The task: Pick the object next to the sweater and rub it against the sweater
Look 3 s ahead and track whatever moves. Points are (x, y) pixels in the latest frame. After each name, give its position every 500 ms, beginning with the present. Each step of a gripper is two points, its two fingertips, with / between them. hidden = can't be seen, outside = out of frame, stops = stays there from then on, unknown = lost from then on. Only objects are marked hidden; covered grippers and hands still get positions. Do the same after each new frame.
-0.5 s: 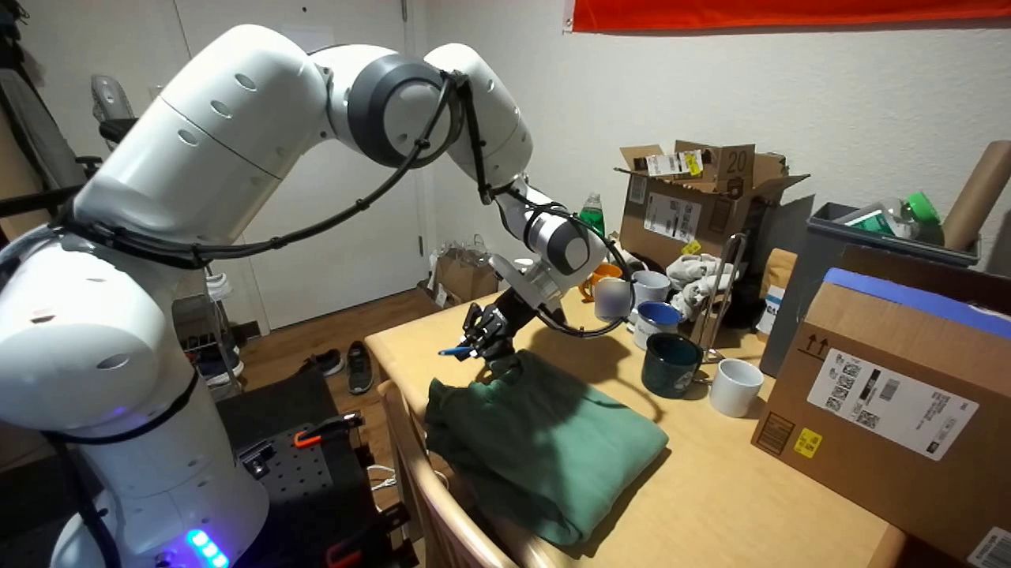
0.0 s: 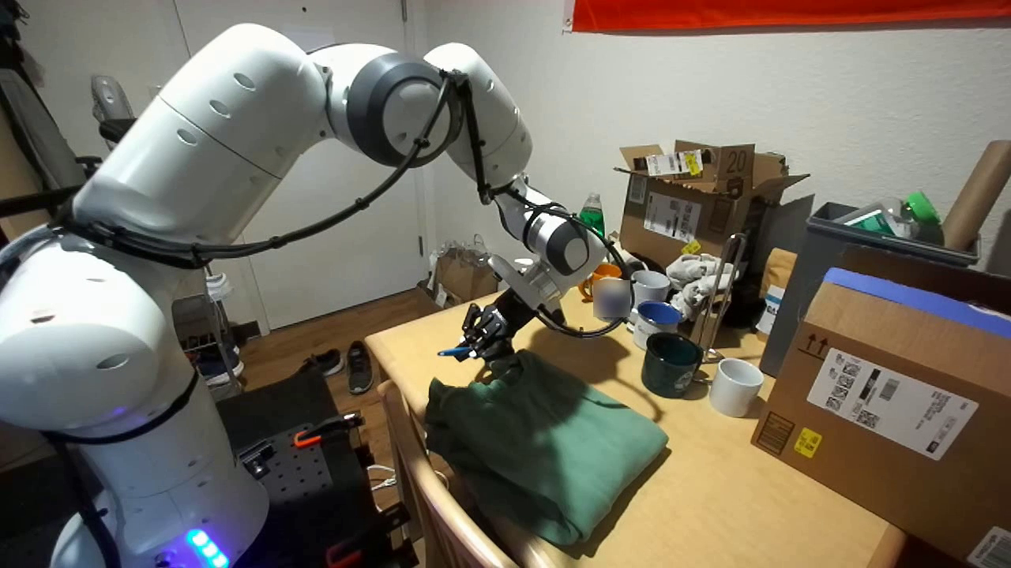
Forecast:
gripper: (458, 362)/(455, 358) (457, 365)/(454, 360) (461, 363)/(457, 358) (460, 365)/(457, 361) (465, 366)/(449, 348) (478, 364)/(455, 340) (473, 359)/(451, 337)

